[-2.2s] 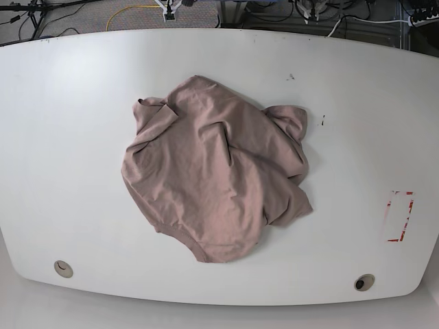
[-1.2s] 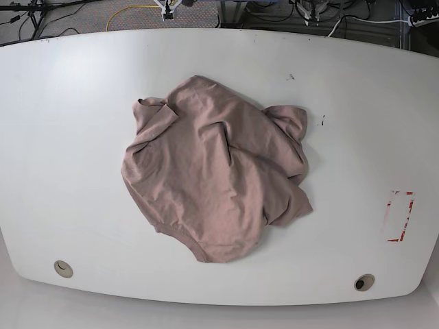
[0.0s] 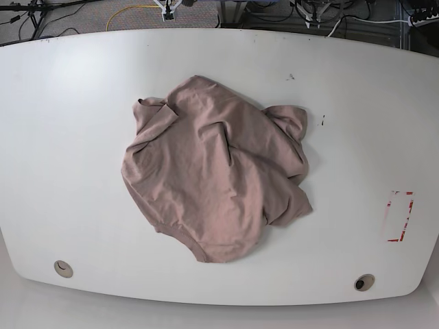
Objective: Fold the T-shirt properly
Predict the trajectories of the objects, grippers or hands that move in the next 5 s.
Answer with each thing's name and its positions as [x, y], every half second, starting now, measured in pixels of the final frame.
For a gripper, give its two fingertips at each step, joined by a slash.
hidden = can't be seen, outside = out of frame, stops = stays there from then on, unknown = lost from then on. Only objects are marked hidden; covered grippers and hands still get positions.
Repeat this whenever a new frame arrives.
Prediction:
robot's left gripper: [308, 4]/[297, 4] [308, 5]/[297, 5] [315, 1]/[304, 0] [314, 5]/[303, 5] [317, 7]/[306, 6] [320, 1]/outside outside [330, 4]/[318, 3] [332, 1]/outside outside [338, 2]/outside

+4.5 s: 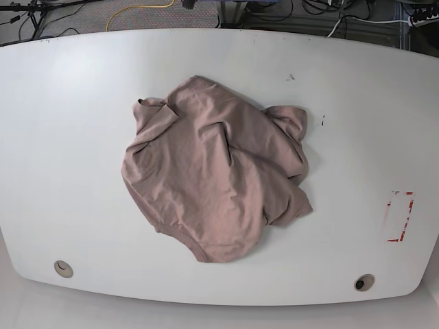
robot's left gripper: outside [338, 2]/outside [346, 7]/[333, 4] [358, 16]/[344, 13] [361, 22]/[347, 19] [363, 29]/[349, 27] [364, 38]/[350, 36] [363, 54]/[348, 53] [362, 67]/[348, 65] [363, 72]/[349, 71] [365, 73]/[350, 71]
robot's right gripper: outside outside outside outside outside [135, 12]/[132, 12] [137, 27]/[134, 27] [135, 40]/[133, 40] [134, 61]/[132, 61] [143, 67]/[128, 66] [150, 79]/[132, 79]

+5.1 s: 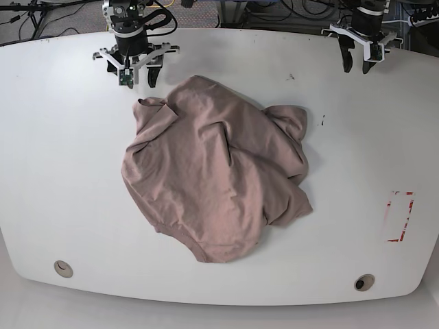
robot's left gripper: [365, 74]/[350, 73] [366, 89]/[351, 88] [365, 96]/[349, 95] [364, 96]/[347, 95] [364, 95]/[348, 94] [364, 97]/[347, 96] [363, 100]/[347, 99] [360, 98]/[344, 97] [361, 101]/[344, 100] [361, 101]/[345, 100] [356, 104]/[339, 102]
robot's right gripper: [151, 86]/[133, 86] [154, 112]/[135, 113] [161, 120]/[143, 124] [164, 129]/[144, 134] [164, 136]/[145, 142] [160, 130]/[141, 136] [142, 127]/[123, 131] [150, 137]/[131, 142] [143, 128]/[126, 130] [128, 124]/[111, 124] [123, 125]/[104, 126]

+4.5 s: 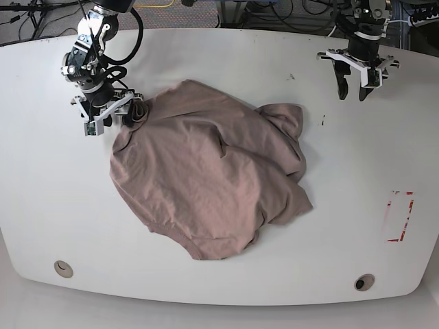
robot's left gripper: [361, 101]/[345, 100] [356, 104]/[339, 102] [348, 112]/[331, 110] [346, 122]/[329, 121] [348, 116]/[332, 114] [351, 117]/[334, 115] [326, 131]/[309, 127] [312, 138]/[294, 133] [323, 132]/[305, 128] [317, 136]/[301, 133] [315, 137]/[297, 133]
robot's right gripper: [128, 124]/[111, 124] [123, 125]/[104, 126] [118, 126]/[102, 126] [126, 120]/[119, 121] [122, 116]/[120, 116] [125, 118]/[123, 118] [126, 118]/[123, 118] [124, 116]/[122, 116] [124, 118]/[119, 118] [125, 116]/[122, 116] [124, 115]/[123, 115]

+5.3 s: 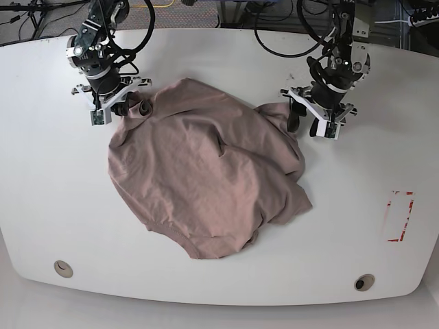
robot's left gripper: [311, 137]/[293, 133] [298, 150]/[279, 144] [301, 150]/[282, 145] [290, 143]/[271, 136] [282, 140]/[263, 134] [300, 142]/[281, 137] [283, 137]/[271, 133] [288, 147]/[271, 142] [291, 152]/[272, 146] [290, 145]/[270, 140] [285, 144]/[266, 139]
robot's right gripper: [124, 114]/[122, 114] [121, 102]/[117, 103] [123, 110]/[120, 110] [122, 108]/[119, 108] [122, 105]/[119, 105] [123, 105]/[120, 105] [123, 105]/[119, 105] [122, 105]/[119, 105] [124, 106]/[121, 106] [124, 108]/[121, 108] [124, 110]/[121, 110]

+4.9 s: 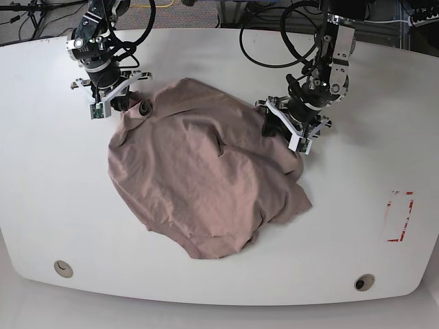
robot's left gripper: [286, 143]/[267, 138] [285, 148]/[267, 143] [292, 148]/[276, 144] [296, 143]/[278, 140] [291, 145]/[271, 140] [289, 141]/[269, 134] [290, 142]/[271, 135] [292, 144]/[272, 138] [292, 145]/[272, 140] [286, 143]/[274, 140] [304, 147]/[285, 141]
robot's right gripper: [124, 109]/[121, 110] [125, 109]/[122, 109] [125, 109]/[123, 109] [124, 109]/[123, 109] [124, 110]/[122, 110] [125, 110]/[123, 110] [126, 110]/[124, 110] [123, 117]/[122, 118] [117, 127]/[117, 127] [120, 132]/[109, 132] [106, 122]/[87, 119]

